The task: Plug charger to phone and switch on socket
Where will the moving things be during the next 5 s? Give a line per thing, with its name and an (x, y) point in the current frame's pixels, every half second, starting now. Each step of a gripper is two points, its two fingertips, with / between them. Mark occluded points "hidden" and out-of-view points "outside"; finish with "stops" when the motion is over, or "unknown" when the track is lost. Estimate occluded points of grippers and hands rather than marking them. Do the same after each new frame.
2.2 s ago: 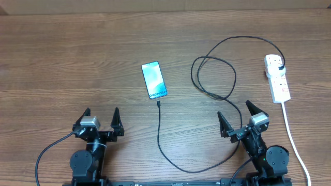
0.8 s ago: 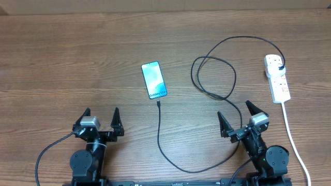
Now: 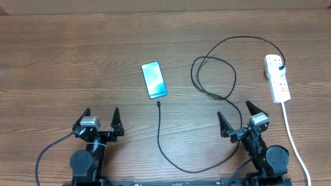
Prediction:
robot's left gripper: (89, 109)/(116, 109) (89, 109)/(116, 109) (93, 108)/(119, 109) (101, 105)/(126, 110) (112, 81)/(136, 82) (133, 69)/(158, 71) (136, 70)/(159, 70) (141, 65)/(164, 60) (143, 74)/(165, 68) (142, 73)/(164, 67) (142, 79)/(164, 75)

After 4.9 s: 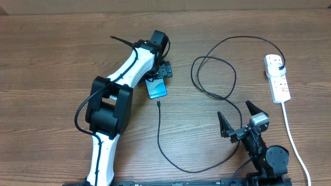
smartphone with blue screen: (154, 80) (154, 80) (154, 81) (153, 81) (152, 78) (149, 70) (151, 70) (156, 74) (154, 77) (158, 81) (164, 77)
robot's left gripper: (142, 79)/(164, 75) (143, 80)/(163, 76) (144, 80)/(161, 78) (144, 80)/(161, 78) (145, 81)/(161, 78) (139, 63)/(157, 59) (144, 72)/(162, 68) (150, 76)/(166, 67) (149, 81)/(162, 70) (153, 83)/(165, 72) (158, 79)/(169, 65)

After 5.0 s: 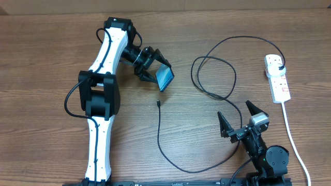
smartphone with blue screen: (164, 77) (163, 76) (150, 80) (149, 73) (159, 67) (167, 67) (170, 67) (173, 68) (175, 69) (180, 70) (186, 70)
robot's left gripper: (158, 79)/(169, 65) (157, 79)/(167, 65) (145, 84)/(158, 74) (139, 70)/(155, 61) (156, 69)/(171, 59) (160, 70)/(174, 58) (163, 72)/(177, 59) (169, 72)/(182, 59) (170, 72)/(183, 58) (171, 71)/(189, 52) (166, 65)/(186, 54)
robot's right gripper: (220, 112)/(246, 102) (220, 112)/(246, 102) (220, 112)/(246, 102) (219, 113)/(228, 111) (214, 116)/(219, 116) (200, 99)/(211, 100) (172, 70)/(188, 74) (175, 67)/(187, 70) (178, 68)/(184, 69) (180, 71)/(180, 71) (191, 70)/(191, 70)

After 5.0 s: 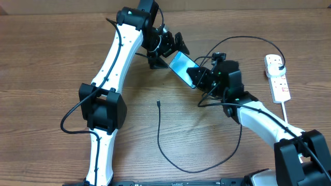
smartphone with blue screen: (186, 70) (192, 68) (196, 66) (191, 63) (184, 57) (176, 51) (171, 54) (169, 52) (168, 49) (167, 49) (166, 52)
robot's left gripper: (167, 65)/(187, 53) (155, 69)/(177, 65) (145, 65)/(170, 67) (150, 81)/(170, 84) (162, 57)/(178, 58) (167, 49)/(181, 45) (165, 49)/(175, 40) (168, 47)/(171, 39) (168, 42)/(169, 37) (167, 44)/(167, 42) (167, 47)/(169, 40)
robot's right gripper: (190, 70)/(190, 70) (200, 67)/(200, 67) (201, 68)/(201, 68) (197, 71)/(197, 71) (194, 58)/(194, 58) (179, 54)/(179, 54) (174, 55)/(174, 56) (174, 54)/(174, 54) (173, 52)/(173, 52) (172, 53)/(172, 53) (169, 56)/(169, 56)

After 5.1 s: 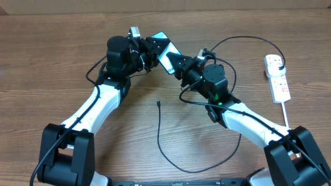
smartphone with blue screen: (166, 53) (164, 52) (145, 56) (133, 59) (133, 61) (133, 62) (133, 62) (133, 62) (133, 62) (134, 61) (141, 61)
black charger cable plug: (159, 104) (159, 104) (159, 104) hidden hidden hidden hidden hidden (155, 97) (155, 96) (159, 93)
robot's left gripper: (167, 46)/(169, 41) (167, 43)/(167, 42) (146, 49)/(146, 49) (133, 50)/(133, 50) (136, 54)/(136, 54) (136, 54)/(136, 54) (136, 54)/(136, 54) (136, 54)/(136, 54) (135, 54)/(135, 54) (136, 53)/(136, 53) (150, 54)/(150, 54)
robot's right gripper: (169, 56)/(169, 56) (162, 56)/(166, 70) (171, 68)/(182, 76) (157, 93)/(177, 89) (153, 101)/(170, 95) (155, 111)/(168, 106) (157, 111)/(163, 108) (161, 108)/(161, 108) (161, 101)/(161, 101) (156, 102)/(156, 102) (157, 105)/(157, 105)

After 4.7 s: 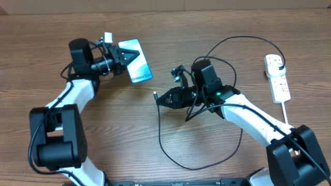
smartphone with blue screen: (136, 61) (145, 61) (145, 69) (147, 67) (148, 64) (147, 61) (147, 58) (147, 59) (147, 59) (146, 59) (141, 59)
black charger cable plug: (156, 96) (161, 92) (167, 91) (169, 94) hidden hidden hidden hidden hidden hidden (162, 99)
robot's left gripper: (139, 53)/(139, 53) (150, 53)/(150, 53) (150, 59)/(150, 59) (148, 58)/(148, 58) (161, 56)/(161, 56) (159, 55)/(159, 54) (150, 52)/(150, 52) (150, 53)/(150, 52) (150, 53)/(150, 52) (150, 53)/(150, 53) (145, 53)/(145, 52)
robot's right gripper: (158, 102)/(158, 102) (161, 100)/(161, 100) (170, 98)/(170, 98) (170, 100)/(170, 100) (169, 106)/(169, 106) (166, 103)/(174, 105) (155, 101)/(170, 96) (158, 100)/(169, 96) (157, 100)/(163, 98) (160, 98)/(160, 98) (161, 101)/(161, 101)

